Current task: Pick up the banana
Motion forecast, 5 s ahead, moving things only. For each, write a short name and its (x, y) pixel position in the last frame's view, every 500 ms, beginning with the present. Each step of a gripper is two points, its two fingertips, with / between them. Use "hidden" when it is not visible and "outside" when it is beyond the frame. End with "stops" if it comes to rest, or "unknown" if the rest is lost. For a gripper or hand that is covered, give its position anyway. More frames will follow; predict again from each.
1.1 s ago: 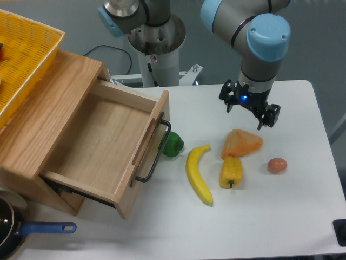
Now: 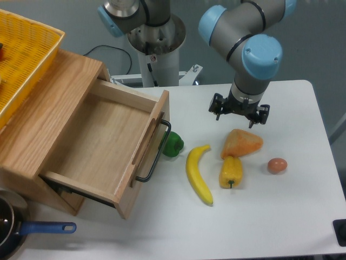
yellow banana: (196, 174) (196, 174) (196, 174) (196, 174) (196, 174) (196, 174) (196, 174) (196, 174) (196, 174) (199, 175) (203, 176)
yellow bell pepper: (231, 172) (231, 172) (231, 172) (231, 172) (231, 172) (231, 172) (231, 172) (236, 172) (242, 172) stops
gripper: (250, 124)/(219, 117) (249, 138)/(219, 140) (236, 156)/(207, 159) (228, 167)/(199, 169) (225, 171)/(197, 173) (221, 174)/(193, 175) (219, 176)/(191, 177) (217, 177)/(190, 178) (216, 178)/(190, 178) (214, 178)/(191, 179) (208, 179)/(194, 179)

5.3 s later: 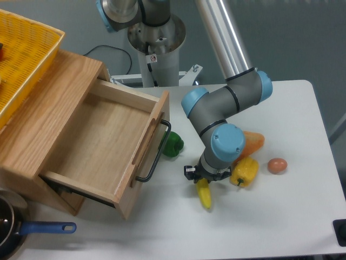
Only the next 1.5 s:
yellow banana: (205, 176) (220, 169) (229, 161) (229, 149)
gripper: (207, 180)/(196, 180) (220, 173)/(209, 173) (228, 165)/(216, 163) (228, 156)/(216, 152)

